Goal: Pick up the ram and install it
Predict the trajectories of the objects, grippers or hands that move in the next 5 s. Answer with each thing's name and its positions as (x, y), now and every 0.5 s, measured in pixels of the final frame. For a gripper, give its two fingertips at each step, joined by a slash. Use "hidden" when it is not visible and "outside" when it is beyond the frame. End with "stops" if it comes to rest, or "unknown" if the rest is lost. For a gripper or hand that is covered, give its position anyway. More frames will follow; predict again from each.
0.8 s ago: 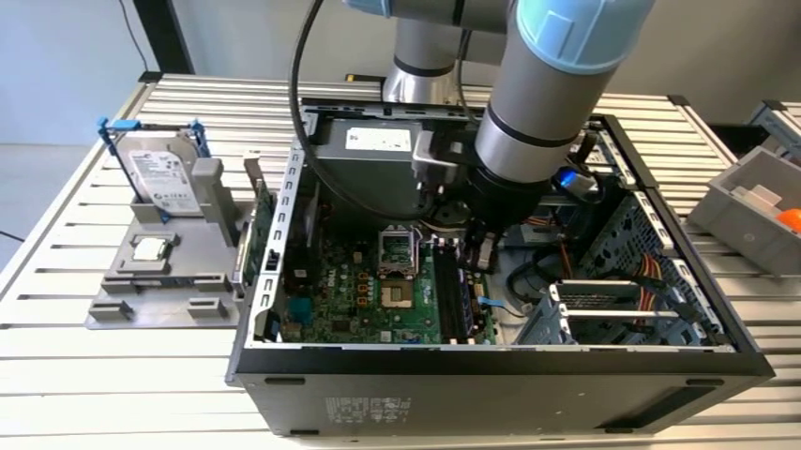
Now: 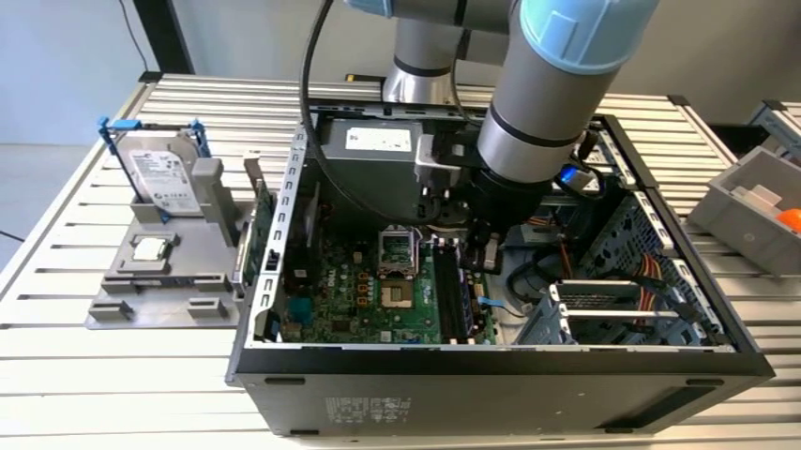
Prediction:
gripper: (469, 266)/(469, 266) (469, 267)/(469, 267) (469, 268)/(469, 268) (469, 270)/(469, 270) (469, 271)/(469, 271) (468, 273)/(468, 273) (468, 279)/(468, 279) (466, 283)/(466, 283) (467, 280)/(467, 280) (471, 269)/(471, 269) (475, 258)/(475, 258)

